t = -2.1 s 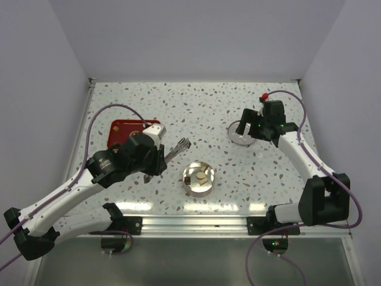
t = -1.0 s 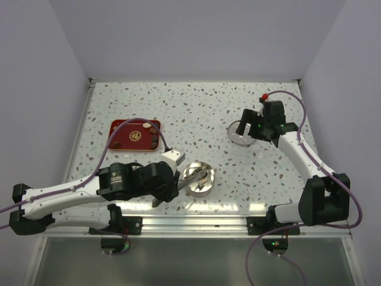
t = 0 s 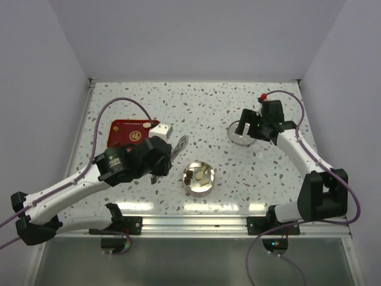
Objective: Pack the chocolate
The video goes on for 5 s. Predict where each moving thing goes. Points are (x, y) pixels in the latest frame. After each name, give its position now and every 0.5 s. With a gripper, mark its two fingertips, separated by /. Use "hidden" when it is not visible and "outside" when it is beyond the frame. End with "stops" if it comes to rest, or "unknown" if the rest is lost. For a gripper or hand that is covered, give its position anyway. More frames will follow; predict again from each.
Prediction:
metal tongs: (170, 160) (133, 131) (137, 142) (136, 141) (136, 139) (137, 138) (139, 137) (139, 136) (136, 137) stops
robot's left gripper: (165, 163)/(171, 165) (130, 135)/(136, 135) (134, 147)/(140, 147) (132, 145)/(138, 145) (131, 143)/(138, 143) (133, 141)/(140, 142) (134, 141)/(142, 141) (135, 140)/(141, 140) (133, 141)/(137, 141) (133, 144)/(139, 145) (133, 145)/(140, 145)

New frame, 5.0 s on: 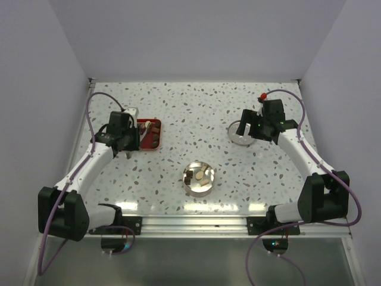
metal tongs: (138, 140) (139, 141) (140, 139) (142, 137) (167, 164) (181, 188) (180, 183) (174, 163) (133, 135) (120, 134) (114, 138)
white oval chocolate: (148, 124) (146, 124) (147, 122) (151, 118) (182, 145) (201, 173) (200, 182) stops
robot's left gripper: (133, 145)/(140, 145) (134, 145)/(141, 145) (136, 143)/(141, 143) (137, 143)/(142, 143) (163, 168)/(167, 170) (174, 192)/(179, 194) (173, 189)/(180, 192) (173, 167)/(179, 169) (128, 140)/(134, 138) (119, 141)/(126, 139) (111, 147)/(117, 145)

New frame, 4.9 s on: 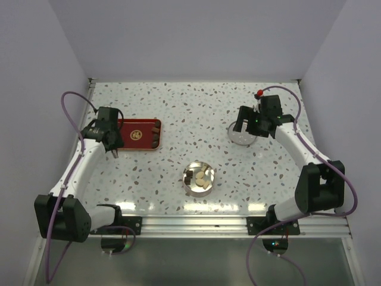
metal tongs: (114, 138) (115, 139) (116, 139) (117, 138) (122, 138) (126, 138) (148, 150) (168, 167) (174, 181) (170, 177) (150, 149)
caramel square chocolate: hidden hidden hidden hidden hidden (132, 120) (158, 132) (185, 149) (199, 167) (207, 174) (207, 174)
robot's left gripper: (111, 147)/(118, 145) (113, 147)/(120, 145) (114, 145)/(121, 143) (114, 145)/(121, 143) (116, 145)/(121, 143) (123, 141)/(128, 140) (147, 154)/(152, 154) (165, 173)/(169, 174) (169, 186)/(174, 189) (168, 183)/(173, 186) (152, 151)/(159, 152)

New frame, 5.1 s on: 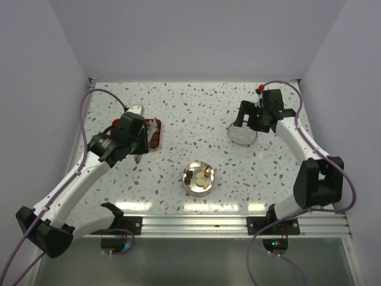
metal tongs: (145, 141) (141, 144) (145, 149) (145, 149) (145, 150) (145, 147) (164, 158) (182, 174) (181, 181) (171, 166) (148, 147)
dark round chocolate: (156, 138) (156, 137) (155, 137) (152, 136) (150, 136) (153, 132) (180, 144) (202, 163) (204, 173) (205, 178) (205, 178)
robot's left gripper: (141, 146)/(148, 146) (140, 148)/(147, 147) (141, 154)/(148, 153) (141, 155)/(148, 154) (142, 153)/(147, 153) (141, 150)/(146, 150) (162, 161)/(166, 162) (178, 179)/(182, 181) (176, 184)/(181, 187) (172, 172)/(178, 174) (137, 151)/(143, 151)

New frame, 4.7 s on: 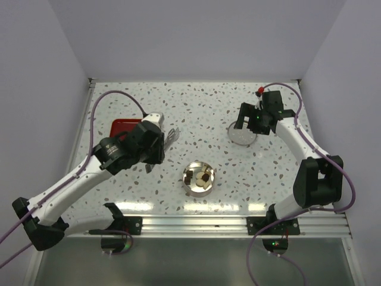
metal tongs: (161, 150) (138, 144) (131, 147) (140, 156) (142, 159) stops
robot's left gripper: (157, 154)/(164, 155) (135, 148)/(142, 148) (128, 152)/(135, 151) (137, 163)/(144, 163) (137, 164)/(144, 164) (138, 161)/(145, 161) (138, 162)/(145, 162) (138, 161)/(145, 161) (138, 161)/(146, 162) (141, 163)/(148, 164) (142, 164)/(146, 164)

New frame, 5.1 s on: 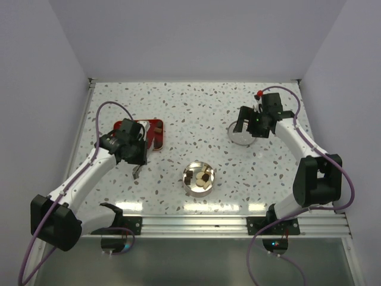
metal tongs: (143, 159) (142, 156) (142, 154) (143, 150) (145, 147) (146, 147) (146, 152) (148, 154) (148, 155) (148, 157) (146, 159)
robot's left gripper: (142, 162)/(146, 163) (141, 160)/(145, 160) (140, 160)/(146, 160) (139, 156)/(145, 156) (142, 150)/(148, 151) (142, 152)/(148, 153) (142, 155)/(149, 156) (144, 157)/(150, 158) (144, 159)/(151, 160) (143, 161)/(150, 162) (140, 162)/(147, 163)

